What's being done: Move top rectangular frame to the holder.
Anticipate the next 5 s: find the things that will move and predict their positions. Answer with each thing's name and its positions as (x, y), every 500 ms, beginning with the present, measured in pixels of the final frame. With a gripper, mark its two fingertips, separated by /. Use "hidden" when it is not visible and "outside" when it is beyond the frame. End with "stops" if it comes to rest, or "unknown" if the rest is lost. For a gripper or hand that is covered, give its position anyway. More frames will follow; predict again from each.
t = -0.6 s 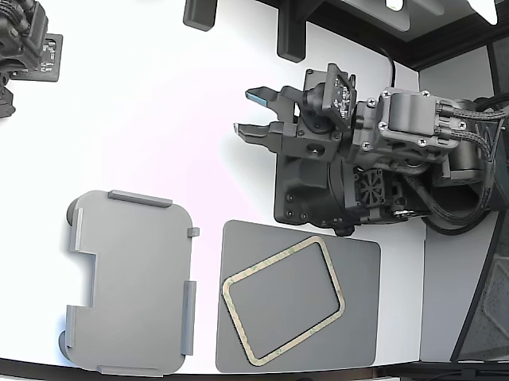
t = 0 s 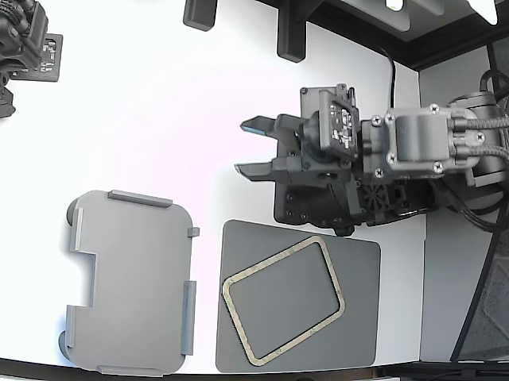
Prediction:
beige rectangular frame: (285, 298) (285, 298) (285, 298) (285, 298) (285, 298) (286, 299) (286, 301) (287, 302) (299, 321) (262, 325) (148, 299)
right gripper: (241, 125)/(235, 167) (255, 198)/(249, 207) (269, 271)/(263, 247) (263, 286)/(256, 258) (251, 286)/(243, 261) (250, 284)/(243, 264) (251, 280)/(246, 267) (253, 277)/(248, 269) (273, 278)/(270, 270) (258, 273)/(257, 268) (185, 259)/(183, 262)

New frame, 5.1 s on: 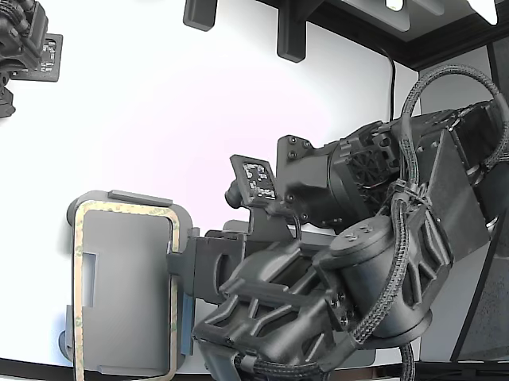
beige rectangular frame: (126, 294) (129, 291) (133, 288) (135, 286) (136, 286) (134, 285) stops
right gripper: (170, 256)/(168, 261) (173, 255)/(171, 260) (176, 254)/(175, 259) (178, 253)/(177, 259) (179, 253)/(177, 259) (177, 253)/(176, 259) (174, 248)/(170, 256) (184, 219)/(177, 232) (239, 110)/(230, 145) (259, 80)/(253, 119) (251, 89)/(243, 126)

